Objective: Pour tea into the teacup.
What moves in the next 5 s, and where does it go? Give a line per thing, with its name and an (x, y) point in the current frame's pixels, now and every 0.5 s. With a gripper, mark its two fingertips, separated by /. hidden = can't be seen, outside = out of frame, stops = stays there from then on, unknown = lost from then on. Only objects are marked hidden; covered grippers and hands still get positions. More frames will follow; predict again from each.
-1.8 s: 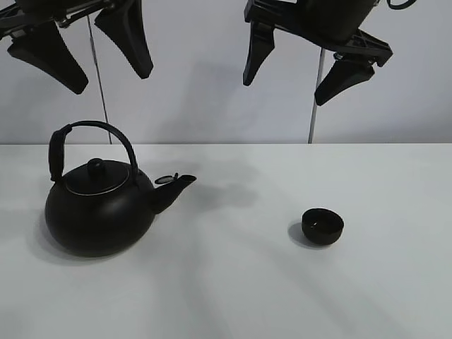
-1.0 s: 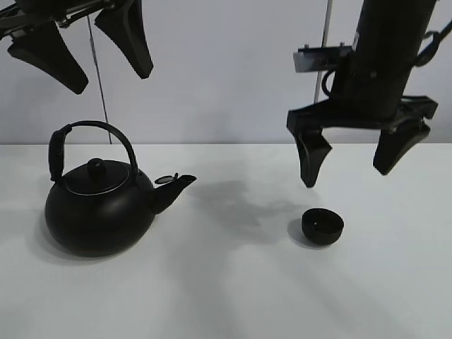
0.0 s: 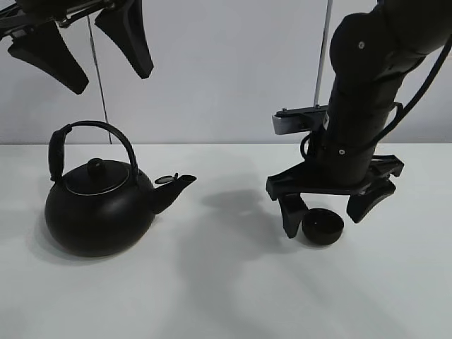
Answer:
small black teacup: (323, 227) (319, 216) (297, 178) (267, 202) (265, 208) (265, 212) stops
left gripper: (81, 92)/(146, 76) (81, 92)/(146, 76) (82, 90)/(148, 75) (83, 89)/(148, 73) (83, 89)/(148, 73) (83, 89)/(148, 73) (83, 89)/(148, 73) (83, 89)/(148, 73) (83, 89)/(148, 73) (83, 89)/(148, 73) (83, 80)/(146, 68)
right gripper: (291, 237)/(355, 222) (300, 229)/(341, 222) (277, 189)/(318, 184) (248, 214)/(287, 207) (247, 222)/(285, 213) (247, 226)/(287, 217) (246, 215)/(297, 206) (275, 141)/(341, 145) (287, 103)/(356, 117) (290, 96)/(360, 112) (288, 92)/(357, 109)

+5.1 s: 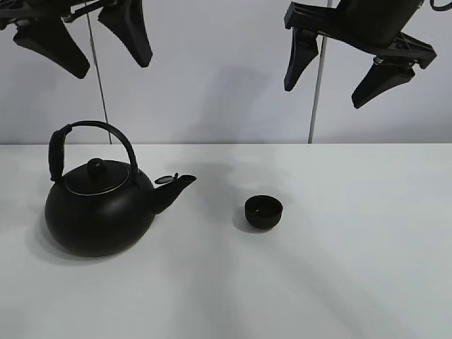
left gripper: (83, 77)/(145, 66) (64, 27)/(108, 21) (59, 58)/(88, 53) (58, 109)/(72, 104) (63, 145)/(64, 139) (75, 152)/(70, 147) (82, 149)/(75, 144) (83, 146)/(77, 141) (85, 143)/(78, 139) (82, 162)/(79, 151) (77, 165)/(82, 143)
right gripper: (287, 90)/(356, 107) (282, 73)/(348, 92) (279, 63)/(343, 82) (277, 54)/(340, 74) (276, 48)/(338, 69) stops

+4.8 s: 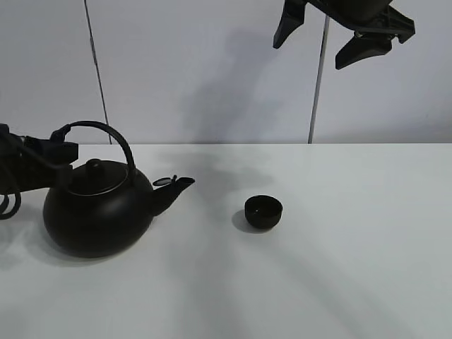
black teapot: (102, 201) (110, 185) (134, 174) (163, 169) (181, 172) (181, 174) (181, 174) (180, 174) (178, 173) (180, 171) (178, 158)
left gripper: (71, 172)/(76, 151) (87, 155)/(91, 131) (118, 142)/(120, 119) (153, 136)/(152, 114) (174, 138)/(172, 117) (175, 142)/(175, 117) (176, 145)/(178, 118) (176, 144)/(179, 117) (175, 143)/(179, 115) (177, 141)/(178, 115) (173, 128)/(169, 106)

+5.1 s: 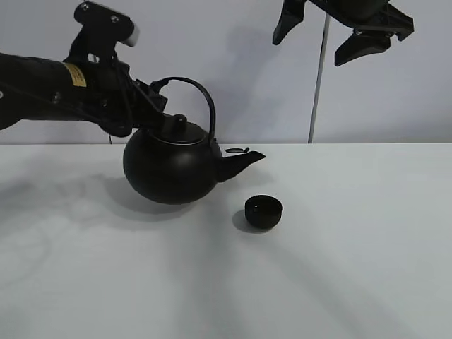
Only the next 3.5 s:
black teapot: (177, 153) (122, 168) (99, 201) stops
left gripper: (172, 124)/(166, 102) (102, 142)/(93, 117) (79, 174)/(71, 150) (78, 174)/(78, 149) (60, 174)/(75, 149) (56, 119)/(78, 109) (77, 101)/(119, 87) (98, 83)/(161, 66)
right gripper: (275, 45)/(336, 66) (275, 45)/(336, 66) (275, 45)/(336, 66) (275, 45)/(336, 66) (275, 45)/(336, 66) (275, 50)/(338, 73) (276, 64)/(342, 89) (277, 78)/(347, 104)

